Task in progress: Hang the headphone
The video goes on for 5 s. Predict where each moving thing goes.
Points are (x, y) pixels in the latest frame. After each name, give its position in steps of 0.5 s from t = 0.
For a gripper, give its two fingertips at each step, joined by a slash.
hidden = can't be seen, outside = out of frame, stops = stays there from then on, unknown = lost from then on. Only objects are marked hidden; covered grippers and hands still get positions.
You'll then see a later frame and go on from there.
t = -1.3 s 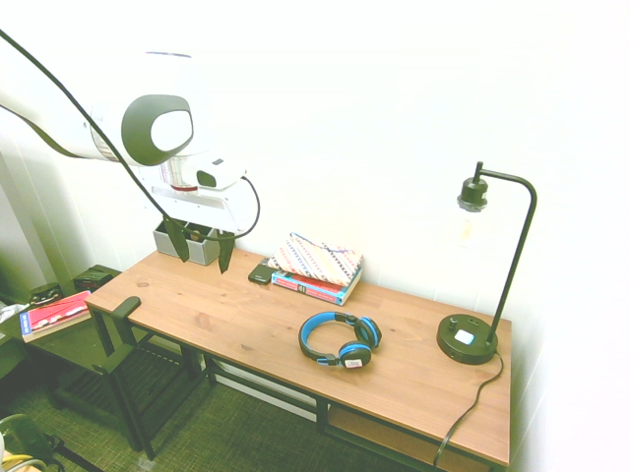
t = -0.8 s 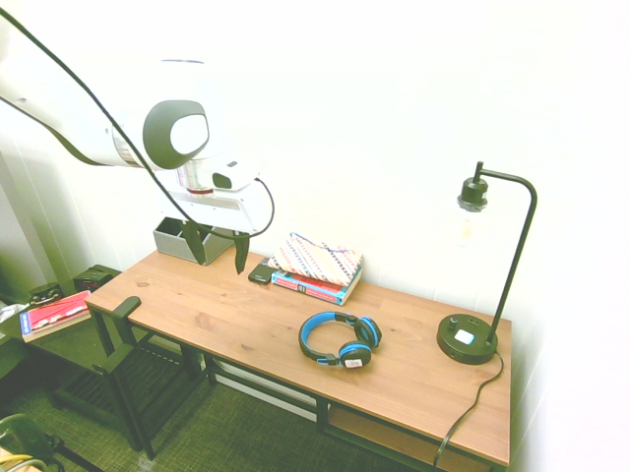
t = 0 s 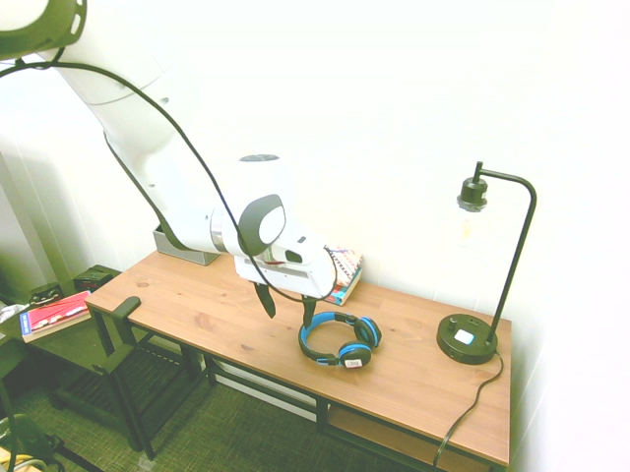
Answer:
blue and black headphones: (341, 340) (341, 340) (342, 340) (309, 315) (253, 274) (184, 250) (97, 300) (102, 347) (106, 361) (108, 366) (119, 366)
gripper: (308, 325)/(276, 315) (310, 330)/(284, 320) (314, 329)/(301, 325) (313, 327)/(311, 326) (296, 264)/(296, 264) (142, 226)/(142, 226) (58, 288)/(58, 288) (72, 336)/(72, 336) (76, 348)/(76, 348) (82, 353)/(82, 353) (97, 355)/(97, 355)

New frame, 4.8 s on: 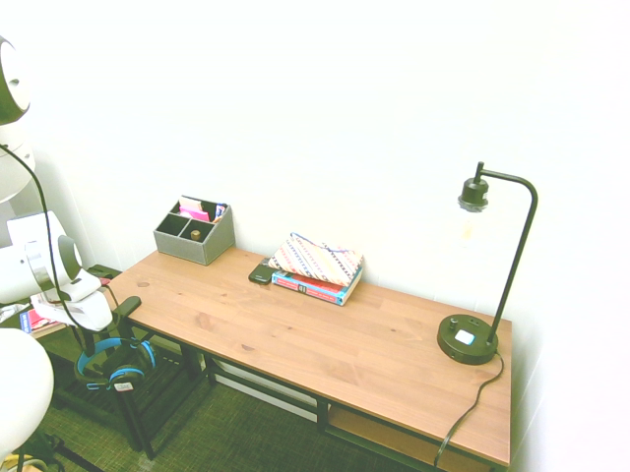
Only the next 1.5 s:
gripper: (92, 352)/(92, 352) (97, 355)/(97, 355) (101, 331)/(93, 328) (145, 256)/(117, 250)

